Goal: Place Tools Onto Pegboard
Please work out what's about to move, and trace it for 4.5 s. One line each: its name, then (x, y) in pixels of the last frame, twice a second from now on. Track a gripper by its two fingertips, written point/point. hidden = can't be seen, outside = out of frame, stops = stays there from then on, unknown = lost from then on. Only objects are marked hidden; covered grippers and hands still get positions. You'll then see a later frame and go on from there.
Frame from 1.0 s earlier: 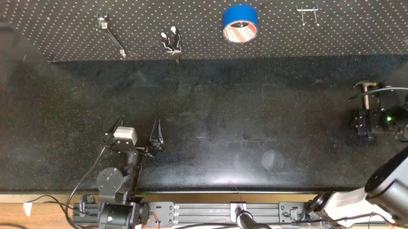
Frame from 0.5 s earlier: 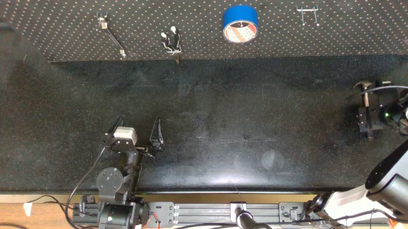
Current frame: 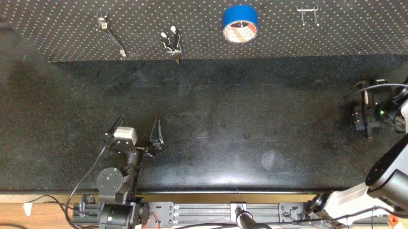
claw hammer with black grip: (367, 109) (367, 109) (367, 109) (366, 99) (362, 58) (342, 48) (322, 38) (306, 29) stops
robot's right gripper: (353, 118)/(383, 115) (363, 116)/(374, 116) (367, 116)/(370, 116) (361, 111)/(362, 111) (347, 58)/(349, 58) (314, 46)/(316, 46) (293, 52)/(321, 45) (302, 44)/(339, 29) (309, 91)/(353, 83) (298, 112)/(331, 110)

